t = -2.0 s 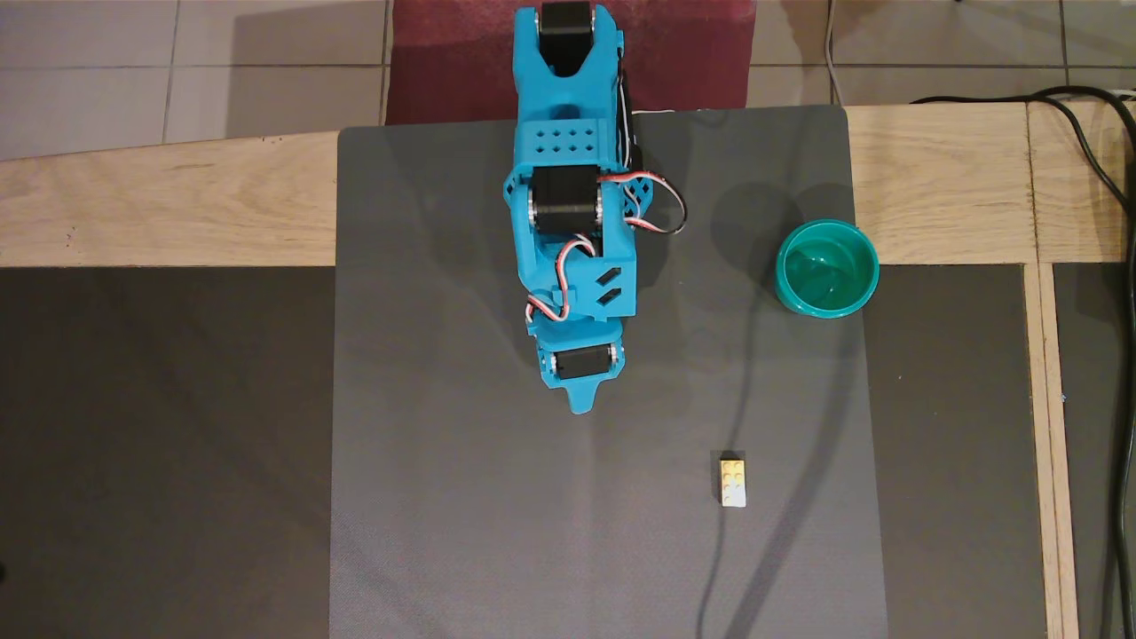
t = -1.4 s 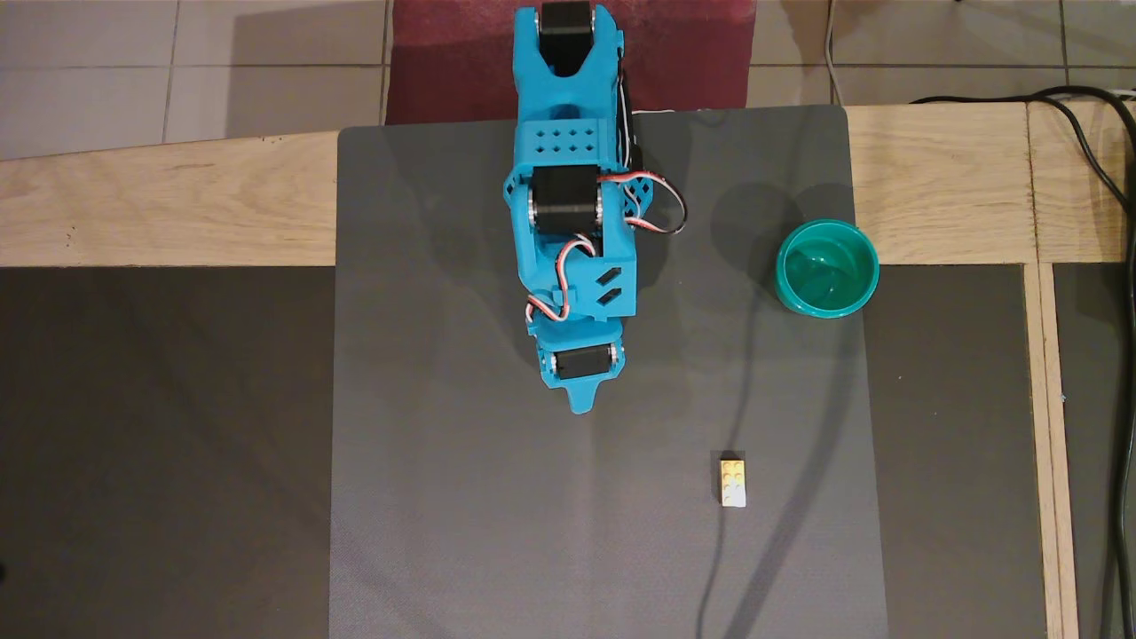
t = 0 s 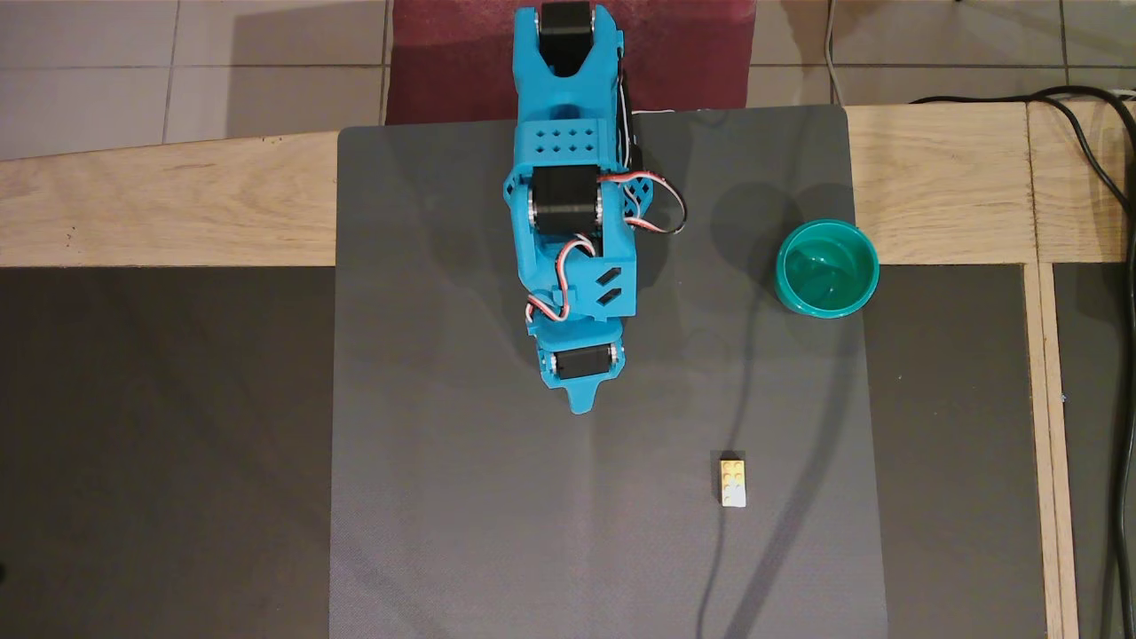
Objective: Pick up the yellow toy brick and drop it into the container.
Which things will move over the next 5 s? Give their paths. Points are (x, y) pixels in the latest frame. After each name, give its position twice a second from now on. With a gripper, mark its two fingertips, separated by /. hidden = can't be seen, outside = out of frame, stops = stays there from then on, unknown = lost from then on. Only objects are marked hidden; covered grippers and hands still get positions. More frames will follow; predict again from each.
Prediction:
blue robot gripper: (580, 412)/(580, 401) (580, 412)/(580, 401) (580, 412)/(580, 401) (580, 412)/(580, 401) (580, 412)/(580, 401) (580, 412)/(580, 401) (580, 412)/(580, 401) (580, 413)/(580, 403) (580, 420)/(577, 410) (579, 427)/(575, 418) (605, 437)/(597, 428)

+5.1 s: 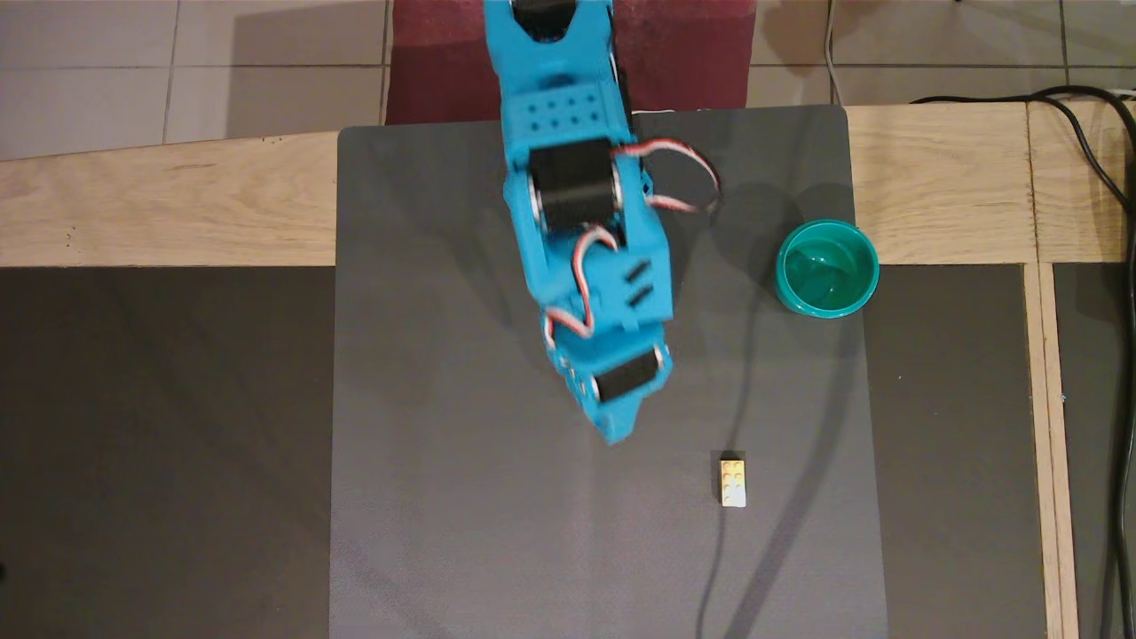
yellow toy brick: (733, 483) (733, 483) (733, 483) (733, 483) hidden (733, 483) hidden hidden hidden hidden (815, 389)
blue robot gripper: (618, 440)/(609, 431) (705, 472)/(685, 461) (768, 435)/(730, 428) (763, 458)/(717, 455) (749, 476)/(701, 473) (753, 472)/(706, 471) (751, 474)/(712, 474) (746, 480)/(718, 480) (745, 481)/(719, 481) (753, 477)/(726, 477) (829, 387)/(801, 389)

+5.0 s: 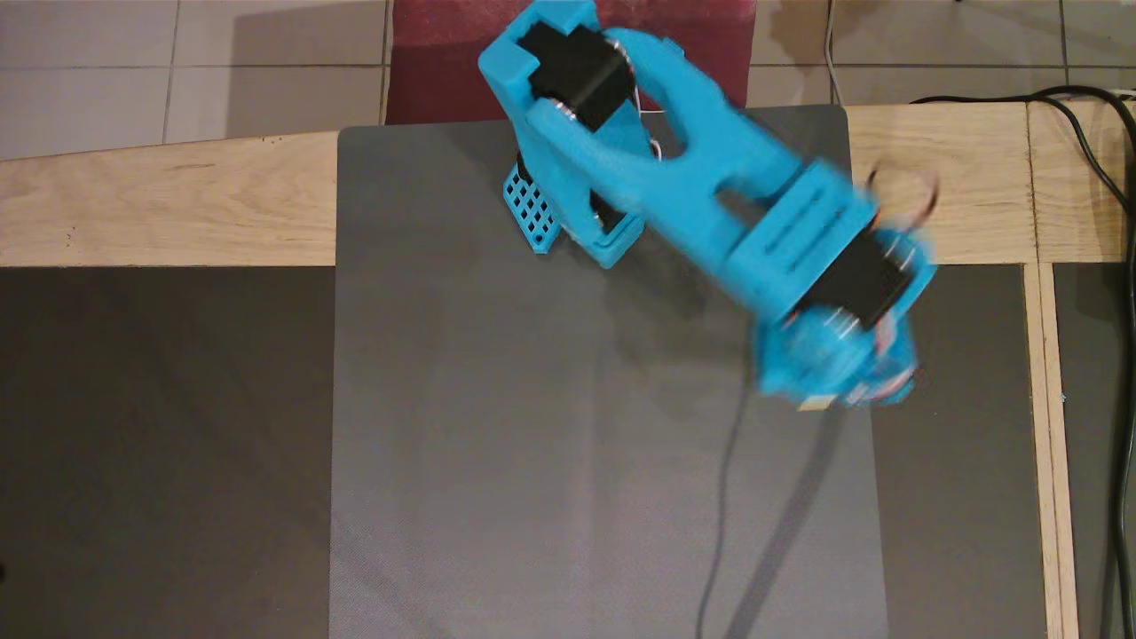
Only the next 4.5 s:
yellow toy brick: (815, 389) (845, 296) (832, 257) (821, 277) hidden (818, 280) stops
blue robot gripper: (829, 387)/(801, 389) (859, 289)/(831, 298) (847, 250)/(818, 259) (857, 244)/(814, 258) (817, 391)/(785, 398) (630, 429)/(623, 420) (562, 441)/(561, 430) (558, 447)/(558, 436) (561, 450)/(561, 439) (564, 454)/(564, 443)

